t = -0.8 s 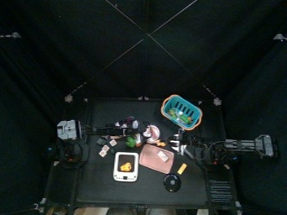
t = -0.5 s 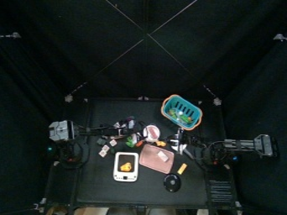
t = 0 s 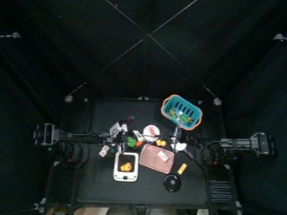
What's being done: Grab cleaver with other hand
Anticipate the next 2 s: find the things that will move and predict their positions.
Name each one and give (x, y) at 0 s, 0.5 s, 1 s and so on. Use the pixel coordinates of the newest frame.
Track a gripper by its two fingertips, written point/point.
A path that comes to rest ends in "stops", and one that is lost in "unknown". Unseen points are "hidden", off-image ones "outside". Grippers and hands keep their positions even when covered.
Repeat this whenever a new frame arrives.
cleaver: (149, 136) (142, 142) (137, 146) (136, 147) (134, 148)
robot's left gripper: (137, 137)/(137, 148) (130, 141)/(129, 152) (128, 144)/(127, 155) (127, 147)/(126, 154) (126, 148)/(125, 152)
robot's right gripper: (161, 140)/(162, 136) (153, 146)/(153, 142) (145, 150)/(145, 147) stops

